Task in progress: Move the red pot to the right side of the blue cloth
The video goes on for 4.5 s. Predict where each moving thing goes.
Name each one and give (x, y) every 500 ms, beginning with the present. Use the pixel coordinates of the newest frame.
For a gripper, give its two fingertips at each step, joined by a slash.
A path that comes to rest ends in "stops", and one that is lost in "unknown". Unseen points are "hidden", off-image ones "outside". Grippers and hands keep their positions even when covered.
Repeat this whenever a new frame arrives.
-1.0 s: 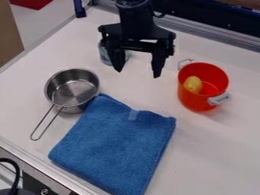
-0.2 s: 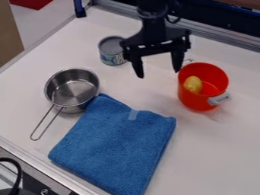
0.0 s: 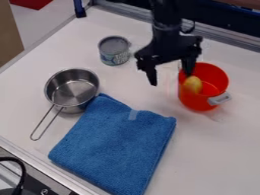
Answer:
red pot with gray handles: (203, 86) (203, 86) (203, 86) (205, 86) (208, 86) (210, 91) (210, 116) (207, 137) (203, 145) (201, 146)
yellow toy potato: (193, 85) (193, 85) (193, 85) (197, 85) (201, 84) (204, 88) (202, 113) (200, 134) (198, 141) (210, 144)
black robot gripper: (154, 85)/(188, 76) (166, 98)/(198, 89) (168, 104)/(200, 94) (172, 101)/(196, 93) (176, 98)/(192, 92) (179, 99)/(188, 95) (176, 120)/(185, 119) (172, 137)/(181, 138) (169, 141)/(179, 143) (160, 131)/(188, 137)

